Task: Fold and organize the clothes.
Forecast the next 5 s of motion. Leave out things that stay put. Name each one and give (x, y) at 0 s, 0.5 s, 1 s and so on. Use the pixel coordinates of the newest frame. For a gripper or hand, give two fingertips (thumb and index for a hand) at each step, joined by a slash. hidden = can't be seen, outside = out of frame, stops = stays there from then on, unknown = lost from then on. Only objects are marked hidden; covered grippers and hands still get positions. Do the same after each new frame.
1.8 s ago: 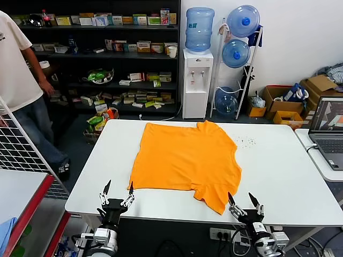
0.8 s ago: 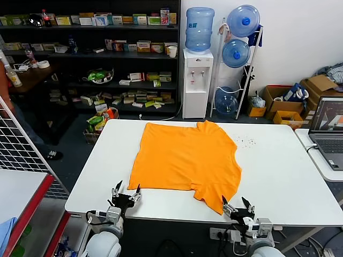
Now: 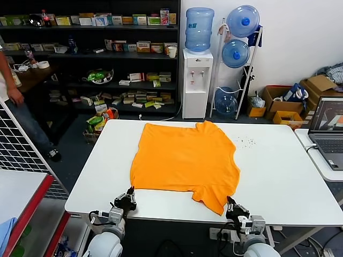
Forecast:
orange t-shirt: (186, 162) (185, 164) (190, 170) (190, 166) (190, 161) (190, 158) (190, 158) (191, 159) (194, 161) (196, 163) (195, 165)
person's hand: (13, 102)/(18, 106) (23, 97)/(27, 102) (31, 100)/(35, 104) outside outside outside (1, 86)/(0, 89) (13, 72)/(12, 75) (27, 59)/(26, 62) (31, 60)/(32, 63) (33, 60)/(35, 63)
robot's left gripper: (132, 187)/(133, 187) (129, 184)/(131, 185) (132, 187)/(133, 188) (135, 176)/(137, 177) (137, 166)/(138, 167) (135, 166)/(144, 169) (127, 172)/(145, 177) (132, 176)/(142, 178) (134, 179)/(135, 179) (136, 178)/(142, 179) (137, 182)/(144, 183)
robot's right gripper: (230, 198)/(228, 198) (236, 199)/(234, 199) (247, 197)/(245, 197) (246, 175)/(245, 175) (240, 163)/(239, 163) (247, 164)/(235, 166) (253, 177)/(235, 179) (247, 184)/(240, 185) (249, 188)/(248, 188) stops

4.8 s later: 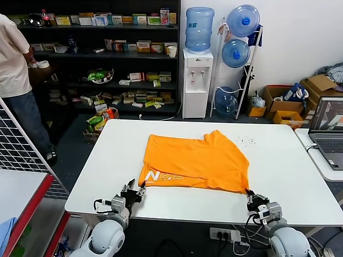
orange t-shirt: (196, 163) (194, 168) (194, 174) (196, 180) (196, 180) (196, 180) (196, 180) (195, 179) (193, 178) (192, 177) (191, 181)
person's hand: (33, 60)/(35, 63) outside outside outside outside outside outside (16, 67)/(18, 70) (8, 106)/(11, 110) (14, 109)/(17, 113) (12, 105)/(16, 110)
robot's left gripper: (134, 180)/(146, 182) (137, 185)/(138, 185) (131, 191)/(132, 192) (124, 199)/(134, 201) (127, 172)/(146, 178) (137, 150)/(154, 154) (135, 148)/(151, 151) (141, 152)/(150, 154) (144, 156)/(145, 156) (143, 158)/(144, 158) (136, 159)/(137, 159)
robot's right gripper: (248, 189)/(247, 190) (251, 190)/(250, 190) (254, 200)/(252, 200) (262, 200)/(250, 202) (264, 170)/(244, 173) (252, 147)/(235, 148) (236, 150)/(221, 151) (223, 150)/(217, 150) (222, 147)/(221, 147) (224, 143)/(223, 143) (235, 160)/(233, 160)

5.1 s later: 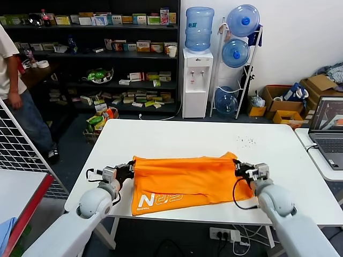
orange t-shirt: (190, 182) (192, 185) (193, 188) (195, 191) (195, 191) (182, 188) (144, 180) (158, 181) (168, 182) (171, 183) (171, 183)
person's hand: (11, 105)/(15, 109) (16, 102)/(20, 106) (21, 99)/(25, 104) (26, 96)/(30, 101) outside outside outside outside outside outside outside
robot's left gripper: (135, 161)/(136, 161) (139, 180)/(142, 180) (133, 184)/(147, 186) (132, 191)/(149, 190) (140, 192)/(146, 191) (130, 184)/(131, 184) (95, 164)/(97, 164) (136, 170)/(138, 170) (178, 173)/(179, 173) (187, 171)/(194, 171) (164, 169)/(181, 170)
robot's right gripper: (237, 166)/(235, 166) (243, 186)/(241, 186) (249, 185)/(238, 188) (252, 185)/(233, 189) (252, 182)/(232, 186) (252, 177)/(231, 180) (255, 172)/(234, 173) (262, 166)/(240, 166) (267, 170)/(244, 170) (262, 171)/(240, 170) (256, 172)/(235, 173)

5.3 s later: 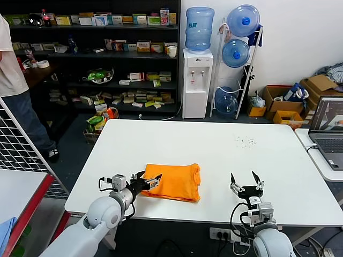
orange t-shirt: (171, 183) (171, 183) (171, 183) (172, 183) (165, 182) (136, 178) (92, 171) (60, 164) (59, 164) (83, 169) (113, 172)
robot's left gripper: (146, 172)/(164, 175) (142, 175)/(158, 177) (139, 176)/(155, 177) (147, 178)/(157, 179) (148, 177)/(150, 177) (119, 175)/(121, 175) (72, 162)/(74, 163) (42, 148)/(44, 148) (48, 149)/(50, 149) (89, 157)/(91, 158) (135, 168)/(136, 168)
robot's right gripper: (254, 173)/(233, 174) (255, 175)/(234, 177) (255, 176)/(234, 178) (255, 176)/(234, 178) (254, 174)/(232, 176) (250, 169)/(229, 172) (246, 162)/(225, 166) (245, 162)/(224, 166) (245, 163)/(224, 167) (249, 166)/(228, 170) (259, 168)/(237, 172)

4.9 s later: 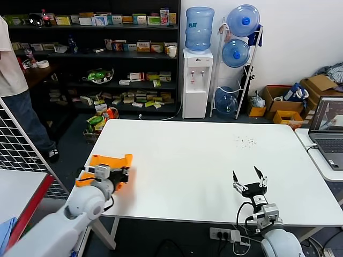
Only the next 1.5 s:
orange t-shirt: (104, 172) (151, 173) (166, 174) (178, 175)
robot's left gripper: (125, 166)/(126, 166) (173, 170)/(175, 170) (196, 163)/(205, 163) (151, 157)/(171, 161)
robot's right gripper: (256, 167)/(234, 171) (270, 178)/(248, 182) (275, 179)/(252, 182) (273, 173)/(250, 175)

